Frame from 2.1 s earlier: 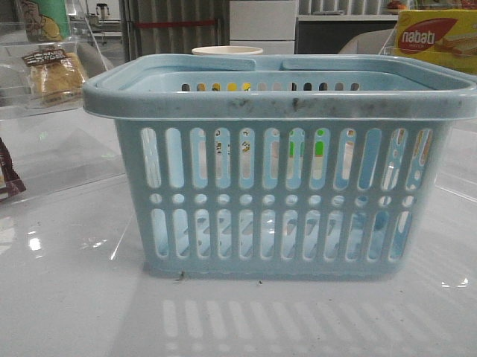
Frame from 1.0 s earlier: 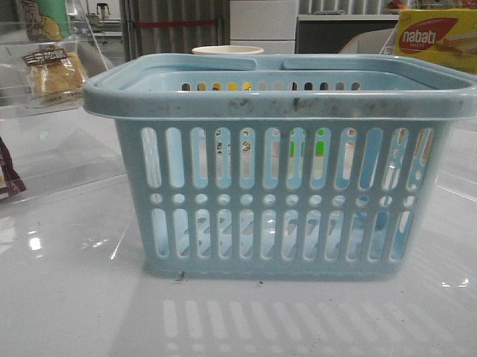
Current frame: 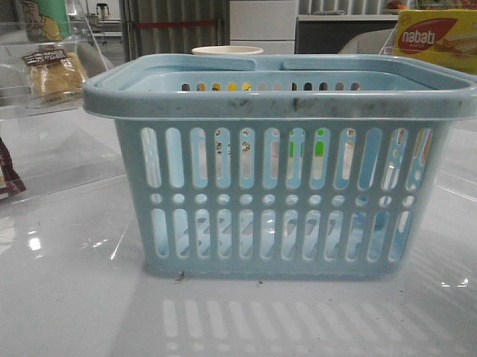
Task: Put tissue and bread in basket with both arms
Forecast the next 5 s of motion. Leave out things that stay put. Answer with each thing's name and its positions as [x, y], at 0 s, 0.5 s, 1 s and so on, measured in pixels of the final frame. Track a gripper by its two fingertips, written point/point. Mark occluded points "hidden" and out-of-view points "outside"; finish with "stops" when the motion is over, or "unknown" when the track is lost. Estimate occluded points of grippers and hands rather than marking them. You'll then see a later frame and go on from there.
black tissue pack: hidden hidden hidden hidden hidden hidden hidden hidden hidden [308, 30] [333, 116]
right gripper: outside outside outside outside outside outside outside outside outside [301, 7]/[341, 7] [303, 18]/[346, 17]

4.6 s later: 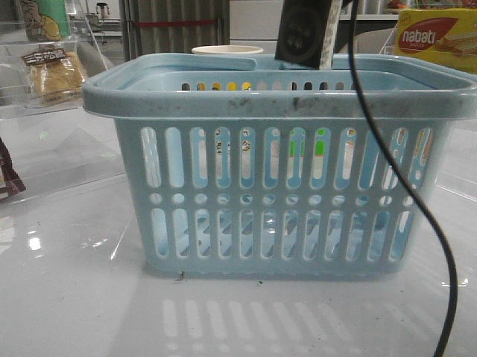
black tissue pack: [308, 30] [337, 133] [366, 233] stops
bread in clear wrapper: [54, 74] [54, 74] [54, 74] [54, 74] [54, 74] [54, 74] [52, 67] [48, 58] [46, 48] [124, 53] [201, 57]
left gripper: outside outside outside outside outside [40, 71]/[46, 33] [37, 66]/[47, 29] [32, 58]/[49, 24] [29, 51]/[53, 19] [104, 56]/[128, 18] [180, 62]/[202, 17]
right gripper: [301, 7]/[341, 7] [303, 20]/[347, 19] [306, 31]/[353, 30] outside outside outside outside outside outside outside outside

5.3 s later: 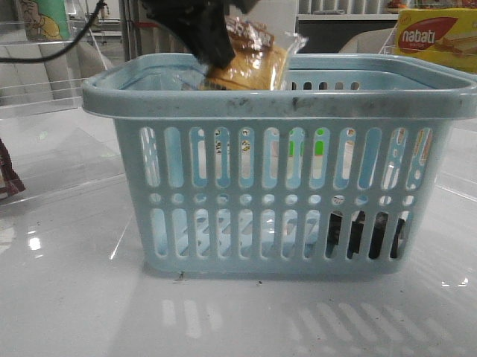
bread in clear wrapper: [246, 60] [230, 142] [221, 190] stops

